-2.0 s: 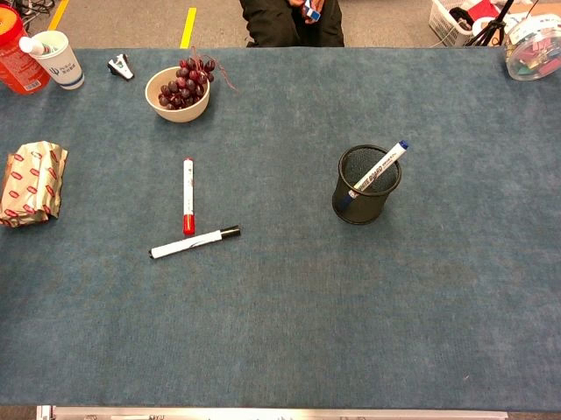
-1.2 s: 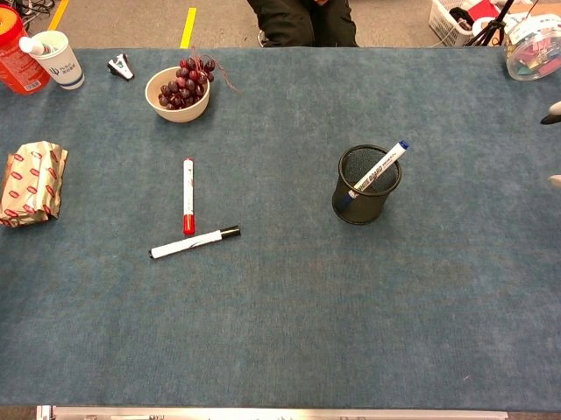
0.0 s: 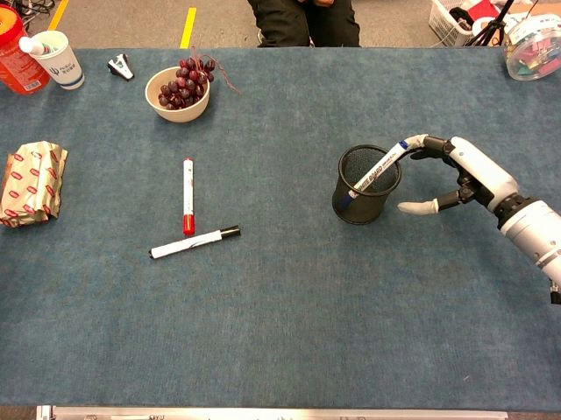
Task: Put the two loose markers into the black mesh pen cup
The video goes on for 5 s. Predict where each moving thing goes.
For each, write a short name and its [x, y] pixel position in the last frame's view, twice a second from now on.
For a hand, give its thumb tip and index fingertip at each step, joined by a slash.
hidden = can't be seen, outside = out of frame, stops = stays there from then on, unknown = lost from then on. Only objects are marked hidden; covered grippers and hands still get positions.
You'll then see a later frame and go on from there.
black mesh pen cup: [366, 184] [363, 184] [352, 177] [344, 167] [356, 142] [405, 97] [471, 70] [489, 68] [499, 67] [506, 65] [505, 64]
black-capped white marker: [195, 242] [195, 242] [195, 242] [195, 242] [195, 242] [195, 242] [195, 242] [195, 242] [195, 242] [193, 241] [186, 232]
blue-capped white marker: [373, 175] [371, 176] [361, 169] [353, 158] [367, 134] [422, 88] [491, 62] [507, 61] [516, 61] [522, 59] [522, 58]
left robot hand: outside outside outside outside outside [31, 201]/[52, 162] [96, 233]/[115, 205] [132, 252]/[150, 228] [156, 259]/[170, 238] [168, 256]/[180, 238] [152, 237]/[164, 218]
right robot hand: [399, 207]/[396, 150] [378, 208]/[370, 156] [359, 204]/[349, 153] [350, 192]/[343, 142] [361, 169]/[355, 116] [409, 131]/[403, 68] [472, 106]/[467, 38] [490, 103]/[486, 35] [498, 103]/[494, 34] [505, 101]/[501, 32] [503, 100]/[501, 31]

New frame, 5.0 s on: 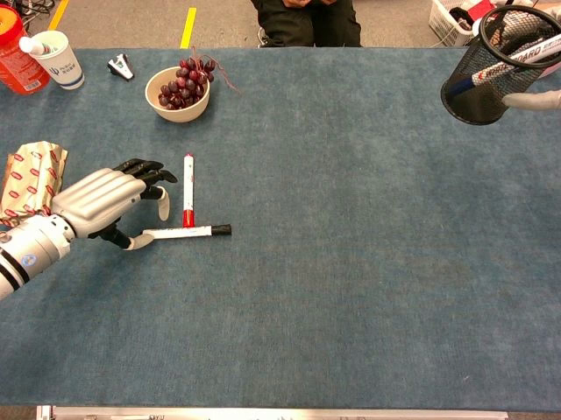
black mesh pen cup: [505, 64] [511, 60] [514, 56] [517, 57] [500, 67] [447, 87] [364, 115] [302, 141] [266, 157] [251, 158] [229, 153]
black-capped white marker: [186, 232] [186, 232] [186, 234] [188, 241] [183, 223] [161, 173] [147, 126] [165, 106] [182, 105] [194, 119] [205, 133]
blue-capped white marker: [522, 58] [528, 55] [529, 52] [533, 53] [517, 60] [464, 79] [378, 105] [313, 128] [272, 139] [256, 143] [234, 133]
left robot hand: [152, 237]/[164, 218] [153, 241]/[164, 222] [154, 243]/[163, 227] [159, 240]/[163, 227] [153, 220]/[155, 208] [127, 173]/[128, 158] [110, 125]/[109, 108] [126, 100]/[127, 84] [145, 98]/[146, 81] [157, 108]/[160, 93] [168, 117]/[172, 103]
right robot hand: [503, 100]/[501, 31] [509, 98]/[507, 27] [512, 94]/[510, 23] [514, 95]/[513, 24] [499, 103]/[496, 34] [451, 120]/[444, 55] [373, 144]/[358, 85] [316, 166]/[296, 111] [280, 180]/[262, 128] [264, 181]/[247, 129] [243, 175]/[227, 123]

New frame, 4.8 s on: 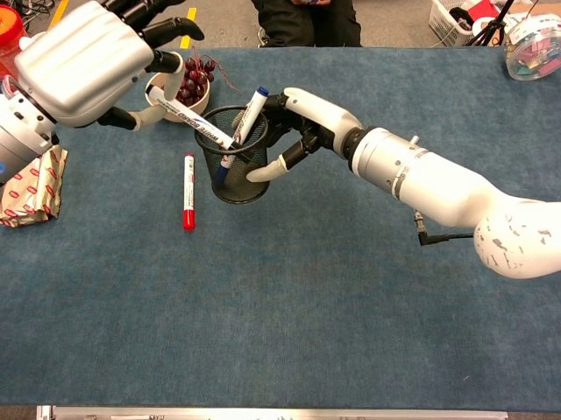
black mesh pen cup: [234, 154] [222, 150] [273, 117] [333, 86] [405, 73] [427, 90] [436, 96] [441, 95] [443, 94] [445, 93] [448, 92]
black-capped white marker: [199, 124] [213, 145] [263, 109] [321, 76] [390, 61] [412, 77] [422, 83] [428, 81] [430, 81] stops
blue-capped white marker: [241, 136] [223, 129] [275, 94] [337, 62] [414, 46] [436, 67] [445, 73] [451, 73] [453, 71] stops
left robot hand: [164, 110]/[168, 98] [174, 127]/[179, 109] [138, 117]/[157, 77] [110, 122]/[139, 72] [114, 167]/[141, 140] [147, 205]/[173, 190] [171, 216]/[197, 206] [180, 220]/[203, 212] [181, 222]/[199, 214] [182, 222]/[196, 215] [182, 222]/[193, 215]
right robot hand: [248, 177]/[232, 124] [235, 173]/[220, 121] [285, 142]/[270, 86] [343, 115]/[328, 55] [414, 106]/[401, 41] [434, 122]/[425, 59] [442, 128]/[434, 65] [447, 125]/[440, 63] [449, 124]/[442, 62] [451, 123]/[444, 61] [452, 123]/[446, 60]

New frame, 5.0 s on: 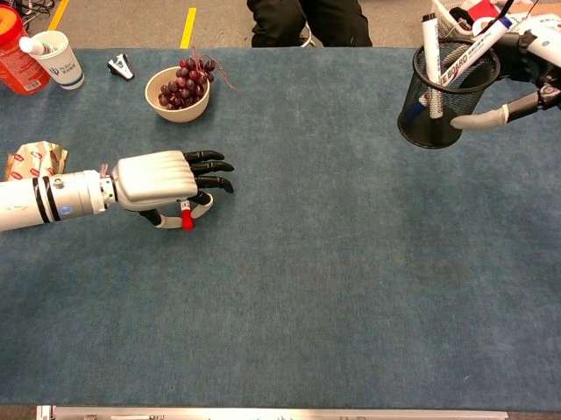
black mesh pen cup: [448, 92] [443, 94] [395, 109] [347, 124] [305, 133] [276, 134] [248, 134] [232, 135] [236, 138] [250, 154] [271, 173]
black-capped white marker: [433, 79] [430, 81] [382, 98] [334, 115] [293, 126] [264, 126] [237, 125] [221, 125] [224, 128] [238, 145] [259, 166]
red-capped white marker: [184, 192] [184, 190] [174, 147] [162, 106] [155, 77] [169, 58] [197, 60] [221, 81] [233, 115] [245, 139] [266, 162]
blue-capped white marker: [458, 71] [452, 72] [403, 88] [353, 105] [312, 117] [282, 118] [255, 118] [239, 119] [243, 120] [255, 135] [276, 157]
left robot hand: [182, 222]/[193, 215] [186, 220]/[195, 211] [175, 168]/[180, 153] [163, 116]/[164, 96] [154, 66]/[151, 44] [164, 33]/[159, 10] [190, 27]/[186, 4] [211, 45]/[216, 17] [201, 65]/[220, 19] [182, 71]/[198, 2] [171, 92]/[195, 22]
right robot hand: [452, 123]/[446, 60] [448, 124]/[441, 62] [404, 138]/[392, 78] [359, 151]/[344, 94] [318, 159]/[303, 105] [288, 158]/[275, 106] [259, 157]/[248, 107] [242, 158]/[232, 108] [247, 161]/[236, 111] [262, 178]/[249, 127] [283, 197]/[269, 146]

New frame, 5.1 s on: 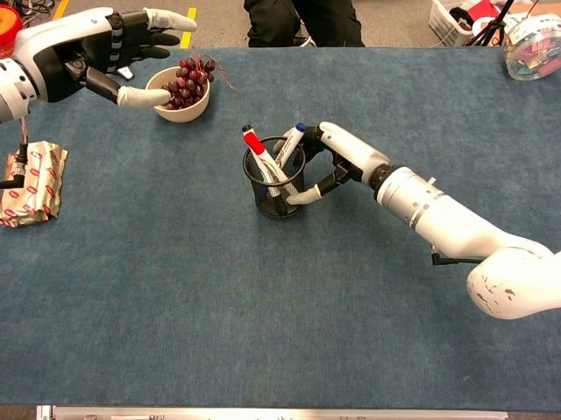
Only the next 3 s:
red-capped white marker: [271, 166] [271, 173] [273, 188] stops
blue-capped white marker: [281, 161] [282, 166] [289, 172] stops
left robot hand: [169, 96]/[195, 27] [168, 100]/[195, 31] [170, 104]/[197, 38] [173, 105]/[199, 39] [174, 105]/[200, 36] [158, 105]/[181, 34] [112, 111]/[127, 42]
right robot hand: [288, 199]/[273, 150] [288, 204]/[273, 153] [293, 209]/[277, 157] [302, 208]/[282, 132] [316, 209]/[294, 125] [376, 187]/[354, 99] [481, 136]/[464, 80]

